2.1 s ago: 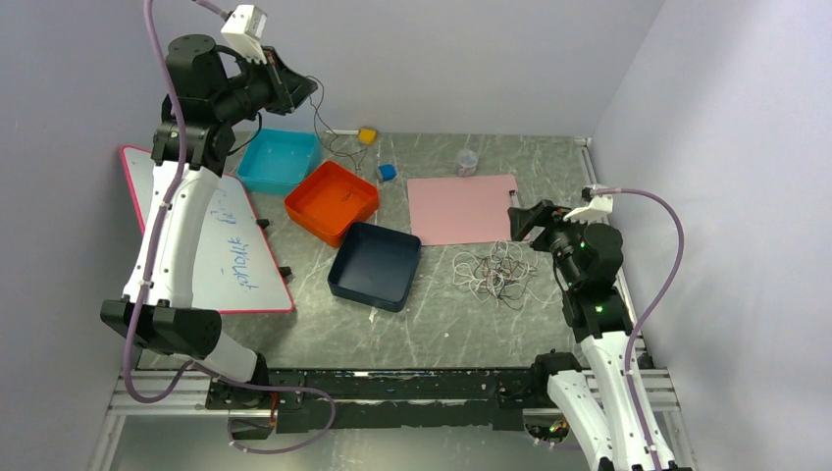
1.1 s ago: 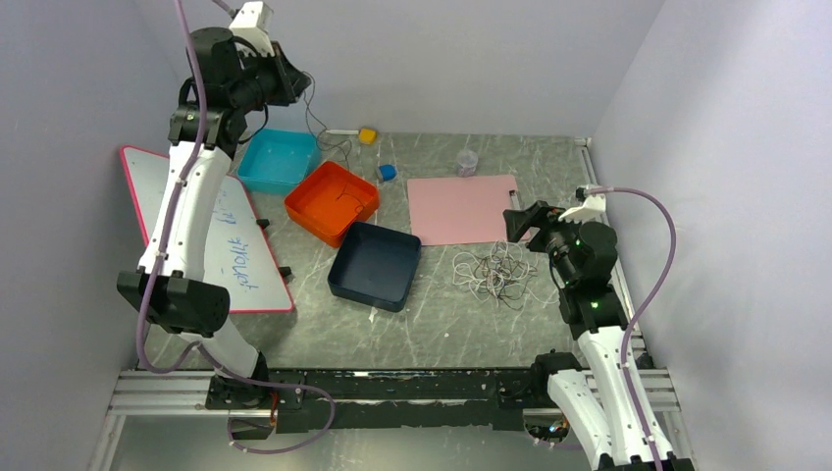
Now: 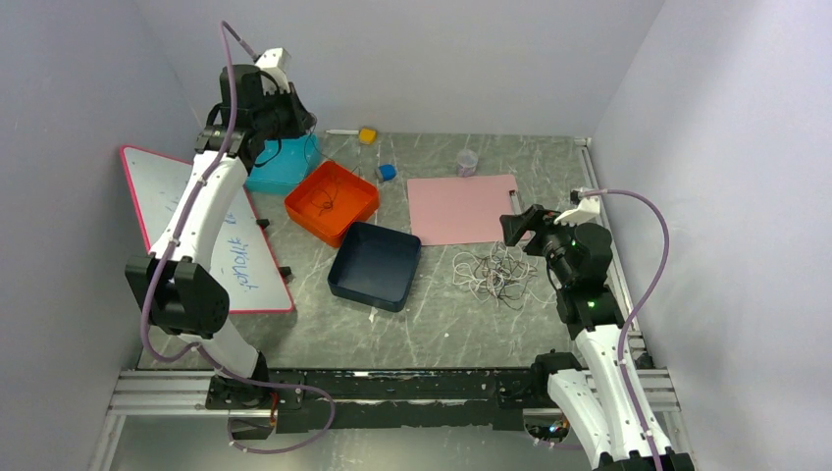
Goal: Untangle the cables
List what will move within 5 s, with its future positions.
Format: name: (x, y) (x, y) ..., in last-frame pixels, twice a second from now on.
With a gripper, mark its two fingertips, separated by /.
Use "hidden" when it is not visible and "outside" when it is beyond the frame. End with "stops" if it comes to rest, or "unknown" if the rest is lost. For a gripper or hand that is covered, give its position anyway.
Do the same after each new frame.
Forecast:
thin dark cable: (330, 180) (330, 195) (334, 202) (337, 204) (337, 204) hidden hidden hidden hidden hidden hidden
thin black cable: (495, 273) (495, 273) (495, 273) (495, 273) (495, 273) (495, 273) (483, 270) stops
thin brown cable: (502, 278) (502, 278) (502, 278) (502, 278) (502, 278) (502, 278) (486, 274) (481, 273) stops
white cable: (494, 273) (494, 273) (494, 273) (494, 273) (494, 273) (494, 273) (481, 271) (475, 271) stops
robot's left gripper: (315, 120)/(315, 120) (314, 138)/(315, 138) (330, 184)/(331, 184) (320, 188)/(337, 187) (330, 173)/(355, 176) (360, 201)/(383, 203) (386, 209)/(406, 212) (398, 213)/(416, 217) (402, 216)/(420, 221) (407, 223)/(424, 227) (407, 223)/(424, 228)
robot's right gripper: (503, 216)/(532, 220) (502, 216)/(530, 221) (500, 218)/(528, 222) (500, 219)/(528, 223) (519, 230)/(546, 247) (501, 258)/(523, 270) (492, 262)/(495, 264) (477, 249)/(489, 257) (511, 245)/(528, 256) (503, 264)/(516, 273) (504, 267)/(504, 267)

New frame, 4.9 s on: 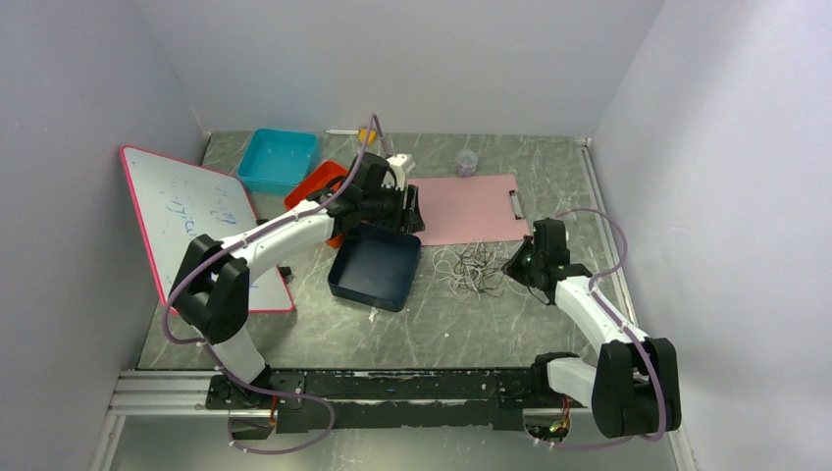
thin black cable: (477, 269) (481, 251) (482, 244) (481, 244) (480, 245) (482, 243) (489, 238) (498, 217) (511, 185) (539, 158) (571, 133)
thin brown cable: (480, 273) (482, 256) (480, 251) (476, 256) (473, 260) (475, 261) (488, 261) (495, 262) (497, 262) (500, 260) (497, 254)
robot's left gripper: (408, 223)/(425, 228) (404, 208)/(425, 215) (425, 189)/(442, 198) (444, 217)/(458, 228) (452, 224)/(469, 231) (464, 230)/(482, 237) (471, 242)/(490, 247) (476, 258)/(490, 262) (470, 267)/(480, 269) (467, 273)/(471, 274) (461, 277)/(462, 277)
robot's right gripper: (503, 268)/(504, 269) (504, 233)/(504, 233) (495, 210)/(495, 210) (490, 205)/(490, 205) (488, 200)/(488, 200) (486, 200)/(486, 200) (488, 187)/(488, 187) (500, 155)/(500, 155) (527, 122)/(527, 122) (580, 86)/(580, 86) (623, 57)/(623, 57)

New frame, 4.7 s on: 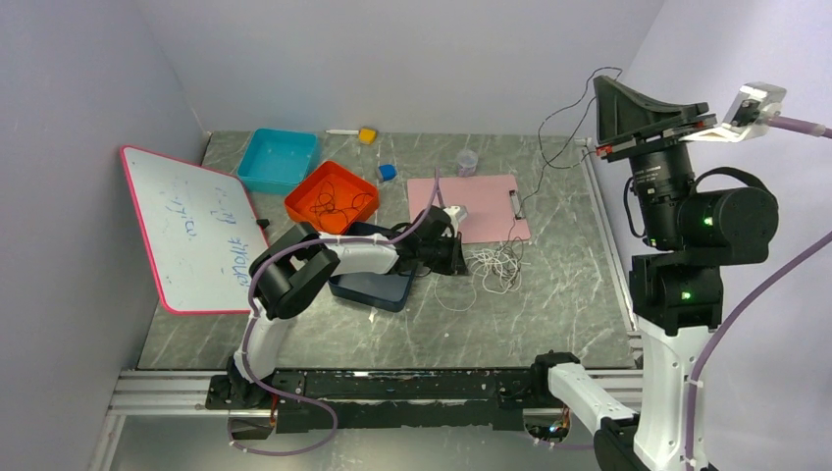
thin black cable: (556, 147) (585, 120) (634, 112) (610, 123) (538, 146) (499, 164) (482, 176) (477, 182) stops
robot's left gripper: (467, 273)/(468, 274) (459, 276)/(459, 276) (458, 275)/(458, 275) (449, 251)/(464, 256) (438, 203)/(459, 216) (417, 173)/(437, 192) (424, 164)/(440, 192) (443, 171)/(453, 198) (459, 169)/(465, 192) (469, 169)/(473, 187) (474, 181)/(477, 194)
robot's right gripper: (601, 74)/(601, 74) (647, 39)/(647, 39) (724, 22)/(724, 22) (650, 64)/(650, 64) (587, 86)/(587, 86) (525, 104)/(525, 104) (515, 111)/(515, 111) (509, 115)/(509, 115) (505, 119)/(505, 119) stops

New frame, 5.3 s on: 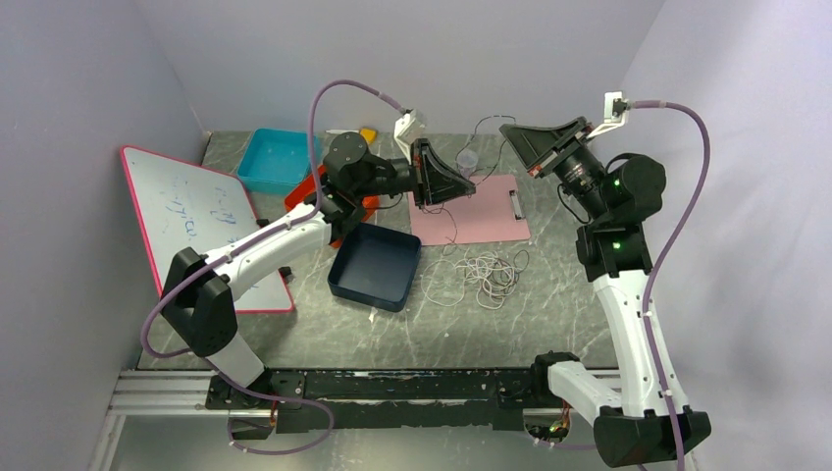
thin black cable: (467, 185) (448, 179) (410, 143) (368, 103) (327, 88) (290, 85) (272, 97) (275, 114) (279, 132) (279, 142) (278, 150)
robot's left gripper: (475, 190)/(475, 190) (463, 184)/(463, 184) (426, 145)/(426, 146) (382, 103)/(383, 103) (343, 70)/(344, 70) (297, 50)/(297, 50) (276, 51)/(277, 51) (277, 65)/(277, 65) (282, 97)/(282, 97) (290, 123)/(291, 123) (295, 157)/(295, 157)
robot's right gripper: (504, 125)/(504, 125) (505, 143)/(518, 144) (505, 190)/(521, 193) (506, 201)/(524, 203) (508, 203)/(533, 207) (505, 208)/(530, 212) (503, 210)/(528, 215) (502, 212)/(527, 216) (500, 215)/(524, 219) stops

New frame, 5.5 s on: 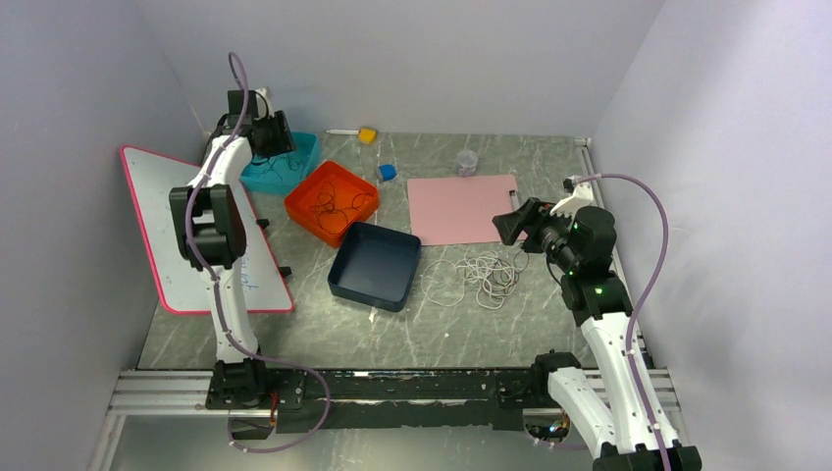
thin brown cable: (502, 269) (502, 269) (502, 269) (502, 269) (502, 269) (501, 265) (486, 256) (480, 246) (481, 238) (485, 230) (491, 199)
white cable: (484, 277) (484, 277) (484, 277) (484, 277) (484, 277) (482, 276) (474, 274) (470, 273) stops
robot's left gripper: (281, 153)/(298, 148) (264, 136)/(290, 129) (275, 153)/(303, 148) (349, 192)/(373, 194) (354, 195)/(377, 196) (357, 192)/(381, 195) (412, 209)/(433, 216) (443, 208)/(460, 216) (454, 215)/(469, 224) (475, 223)/(490, 234) (481, 251)/(495, 262)
robot's right gripper: (495, 218)/(519, 221) (495, 218)/(519, 221) (506, 219)/(531, 227) (520, 245)/(541, 256) (521, 265)/(535, 273) (525, 249)/(525, 249) (489, 234)/(489, 234) (488, 214)/(488, 214) (491, 201)/(491, 201) (497, 186)/(497, 186) (509, 154)/(509, 154)

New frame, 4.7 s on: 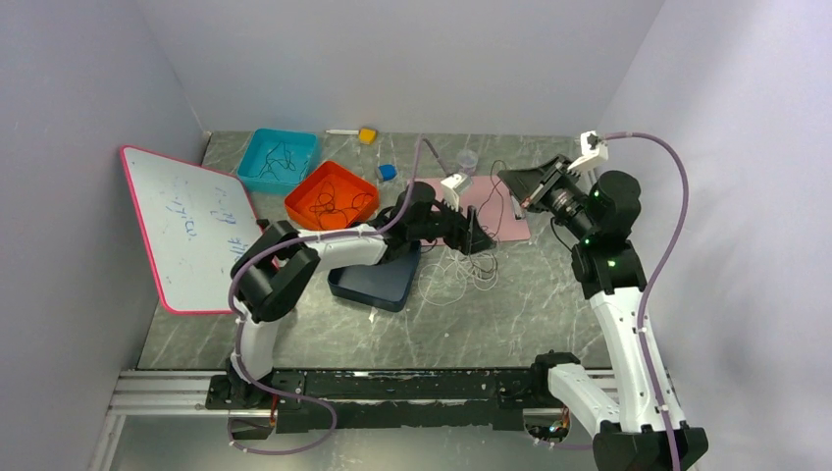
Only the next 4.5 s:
thin brown cable: (486, 226) (496, 174) (504, 135) (507, 156) (511, 178) (481, 200) (459, 217) (456, 223) (453, 228) (450, 232)
robot's left gripper: (481, 235)/(496, 247) (478, 261)/(490, 269) (468, 270)/(482, 279) (461, 227)/(479, 244) (419, 211)/(443, 233) (417, 187)/(442, 216) (432, 179)/(452, 215) (450, 186)/(466, 222) (466, 187)/(475, 216) (476, 203)/(479, 212)
robot's right gripper: (502, 172)/(502, 172) (522, 128)/(522, 128) (553, 99)/(553, 99) (541, 125)/(541, 125) (537, 146)/(537, 146) (502, 169)/(502, 169) (480, 192)/(480, 192) stops

